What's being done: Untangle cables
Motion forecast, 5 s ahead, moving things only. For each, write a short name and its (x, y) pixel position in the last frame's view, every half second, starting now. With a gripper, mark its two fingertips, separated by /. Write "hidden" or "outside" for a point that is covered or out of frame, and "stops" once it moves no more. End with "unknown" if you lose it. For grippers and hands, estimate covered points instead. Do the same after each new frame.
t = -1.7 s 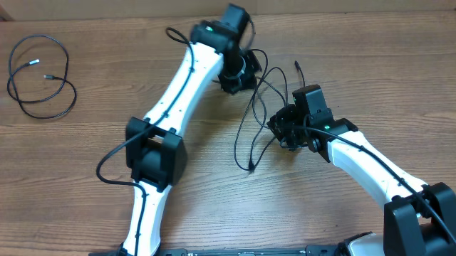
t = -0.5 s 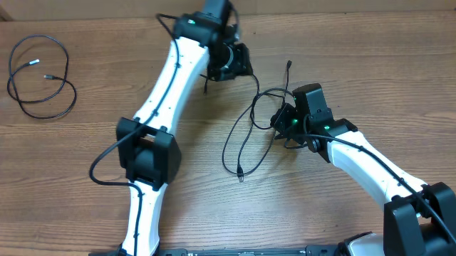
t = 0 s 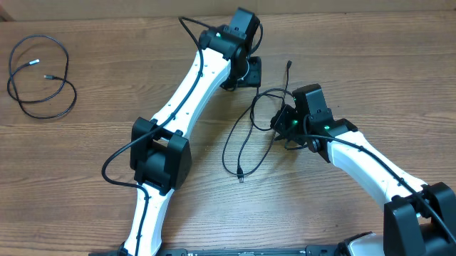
thin kinked black USB cable: (251, 114) (249, 114) (248, 114) (248, 116) (249, 115) (260, 111) (266, 92) (247, 89) (244, 82) (243, 73) (241, 78)
smooth black USB cable: (260, 122) (260, 122) (259, 122) (259, 123) (260, 122) (267, 116) (274, 113) (266, 118) stops
robot's left gripper: (241, 83)/(257, 82) (243, 109)/(257, 108) (252, 114)/(257, 114) (253, 111)/(254, 111) (255, 108)/(255, 108) (267, 94)/(267, 93) (271, 68)/(272, 68) (238, 34)/(238, 34) (228, 59)/(245, 49) (237, 75)/(256, 51) (244, 87)/(261, 56)
robot's right gripper: (274, 122)/(274, 122) (271, 124)/(272, 124) (273, 128)/(273, 128) (274, 132)/(274, 132) (275, 133)/(275, 133) (271, 141)/(271, 141) (280, 130)/(280, 130) (293, 132)/(293, 132) (284, 106)/(284, 106) (280, 82)/(280, 82) (271, 71)/(271, 71)

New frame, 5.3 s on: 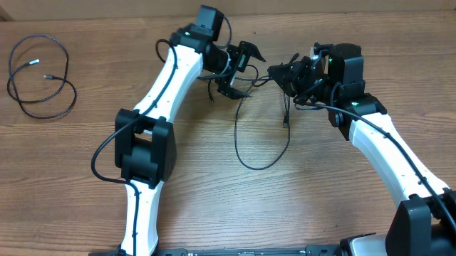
thin kinked black USB cable: (242, 79) (246, 81) (248, 82) (248, 81) (247, 81) (247, 80) (244, 80) (239, 75) (233, 67) (227, 47) (222, 34)
smooth black USB cable: (266, 117) (266, 117) (266, 117) (266, 117) (266, 117) (266, 117) (266, 117) (265, 116) (264, 115) (260, 110) (249, 110)
robot's left gripper: (251, 94)/(265, 62) (266, 94)/(278, 67) (268, 91)/(276, 68) (269, 89)/(276, 71) (270, 86)/(274, 74) (271, 81)/(273, 77) (271, 79)/(271, 79) (246, 65)/(246, 65) (239, 51)/(239, 51) outside outside
robot's right gripper: (271, 71)/(271, 71) (279, 78)/(279, 78) (286, 80)/(286, 80) (284, 72)/(284, 72) (282, 73)/(282, 73) (282, 75)/(282, 75) (282, 74)/(282, 76) (285, 95)/(295, 112) (289, 102)/(310, 115) (286, 118)/(297, 124) (286, 122)/(297, 128)

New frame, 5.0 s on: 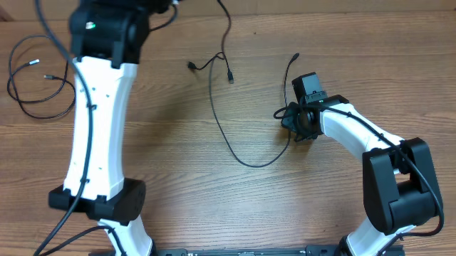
thin kinked black USB cable: (222, 34) (214, 30) (179, 33) (123, 37) (91, 58) (118, 38) (80, 9) (145, 46) (116, 55) (123, 54) (123, 56)
smooth black USB cable: (249, 110) (241, 112) stops
robot's left gripper: outside outside outside outside outside outside outside (129, 40)/(129, 40) (84, 50)/(84, 50) (99, 54)/(99, 54) (98, 74)/(124, 61)
robot's right gripper: (286, 122)/(297, 128) (244, 115)/(265, 117) (242, 115)/(265, 115) (247, 116)/(271, 116) stops

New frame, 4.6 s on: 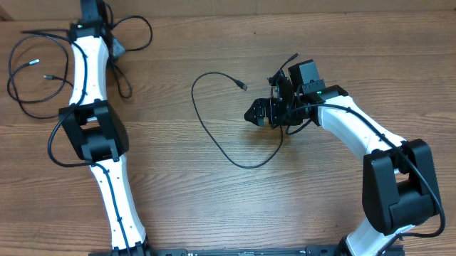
robot's left gripper: (105, 63)/(105, 63) (97, 65)/(125, 52) (138, 38)/(169, 31) (186, 54)/(219, 58) (194, 56)/(228, 60) (232, 83)/(263, 103) (212, 64)/(252, 89) (216, 120)/(244, 137) (245, 126)/(265, 152) (255, 135)/(272, 162) (252, 149)/(267, 176)
robot's right gripper: (247, 117)/(272, 117) (247, 117)/(272, 117) (247, 117)/(272, 117) (247, 112)/(273, 111) (300, 91)/(325, 104) (382, 101)/(404, 127) (382, 106)/(404, 132) (384, 106)/(408, 130) stops

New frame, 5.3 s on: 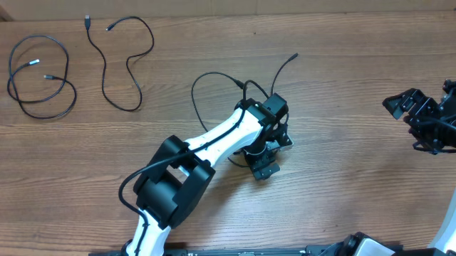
smooth black USB cable: (241, 115) (242, 115) (242, 115) (243, 115) (243, 115) (242, 116) (221, 113) (172, 102) (130, 95) (98, 93) (81, 122)
robot's left gripper: (251, 152)/(266, 178) (251, 149)/(268, 174) (254, 157)/(264, 172) (252, 156)/(260, 170) (252, 157)/(257, 167) (250, 167)/(250, 167) (246, 148)/(246, 148) (182, 76)/(183, 76) (104, 63)/(105, 63) (72, 57)/(72, 57) (24, 92)/(24, 92)

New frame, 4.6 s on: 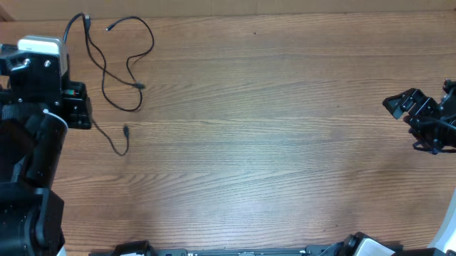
smooth black USB cable: (91, 92) (78, 130) (66, 167) (72, 171) (76, 169) (79, 167) (72, 166) (66, 166) (61, 165) stops
robot's left gripper: (67, 60)/(68, 60) (8, 101)/(8, 101) outside (13, 155)/(13, 155) (54, 143)/(54, 143) (67, 149)/(77, 135) (39, 106)/(60, 84) (34, 57)/(56, 39) (42, 70)/(82, 54) (32, 90)/(92, 86) (67, 145)/(120, 136)

